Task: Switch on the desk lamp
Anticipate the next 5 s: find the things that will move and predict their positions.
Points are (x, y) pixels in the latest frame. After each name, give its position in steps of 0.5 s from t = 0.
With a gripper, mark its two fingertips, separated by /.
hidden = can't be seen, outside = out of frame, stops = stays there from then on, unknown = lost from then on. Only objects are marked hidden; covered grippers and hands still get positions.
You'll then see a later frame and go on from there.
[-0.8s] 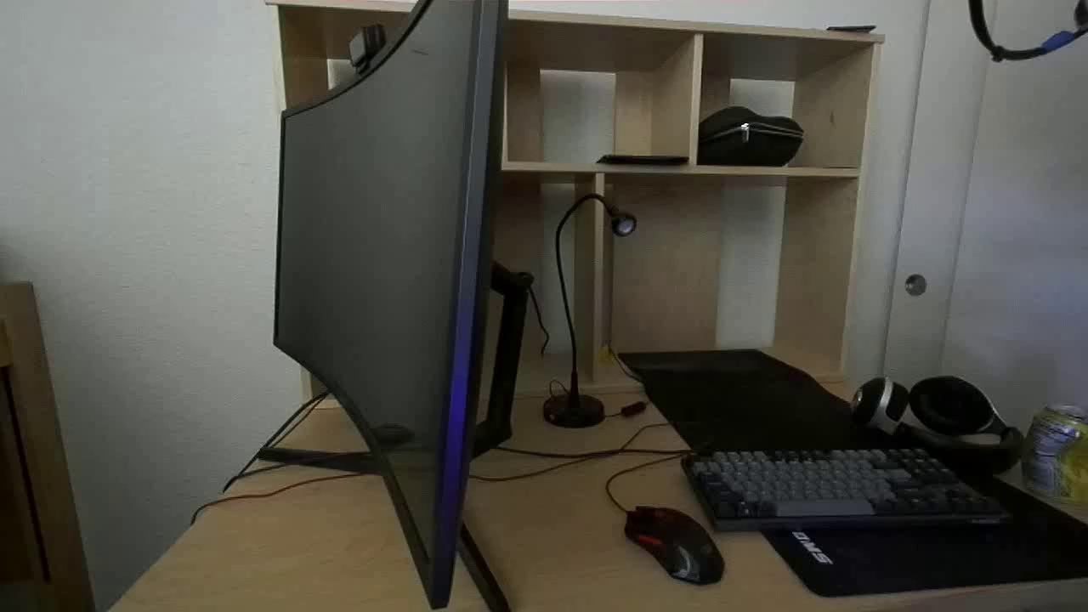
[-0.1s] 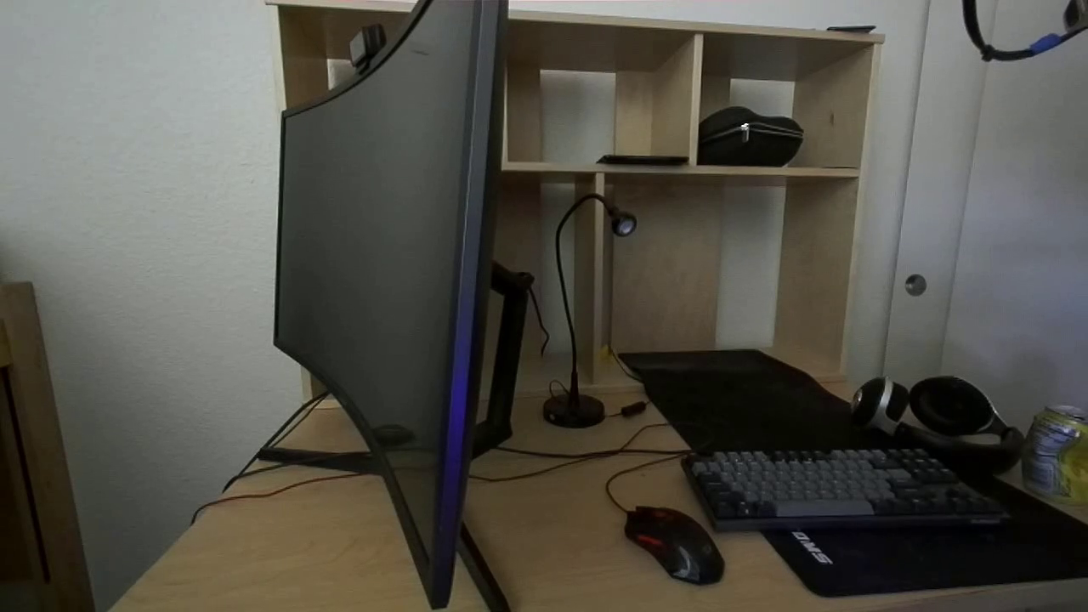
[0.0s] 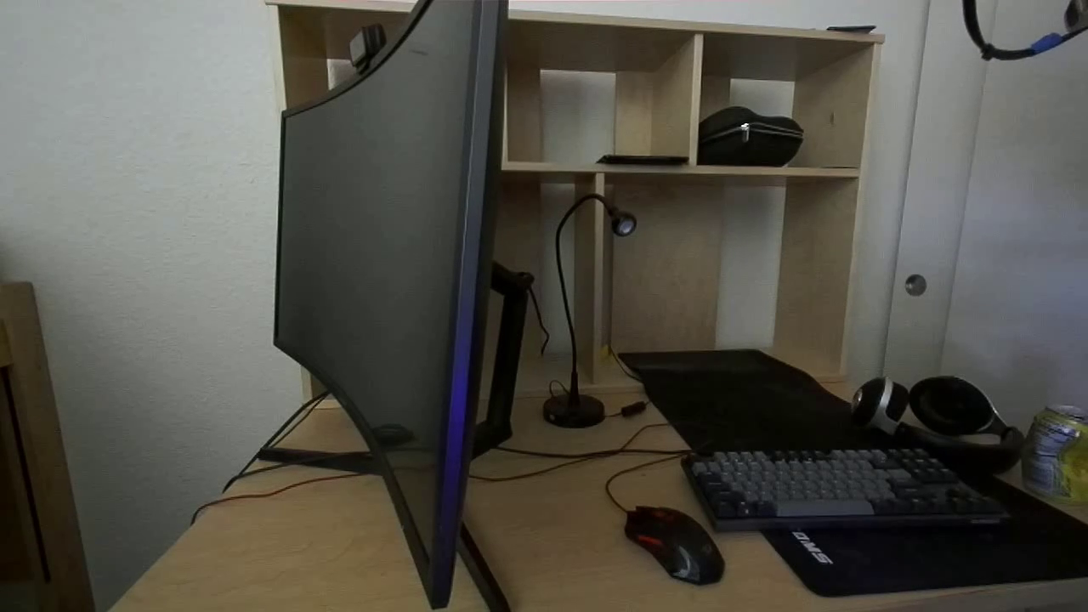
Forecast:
gripper: outside outside (940, 203)/(845, 198) (912, 223)/(814, 222) (828, 248)/(745, 247) (841, 251)/(760, 254) (805, 262)/(742, 262) (765, 283)/(706, 282) (680, 290)/(648, 284) (689, 307)/(659, 300) (658, 346)/(638, 332)

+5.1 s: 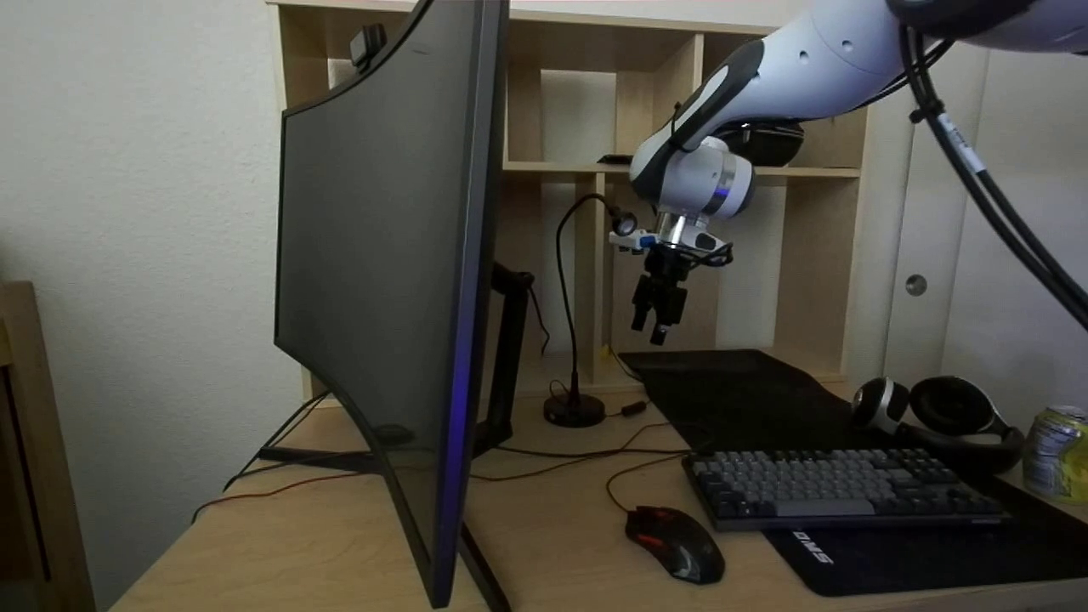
gripper: (656, 344)/(637, 331) (659, 370)/(635, 355) (657, 403)/(630, 387) (653, 406)/(625, 391) (647, 417)/(620, 401) (644, 428)/(618, 410) (650, 426)/(623, 408) (643, 421)/(627, 411) (638, 418)/(632, 414) (645, 419)/(630, 408) (652, 394)/(633, 376)

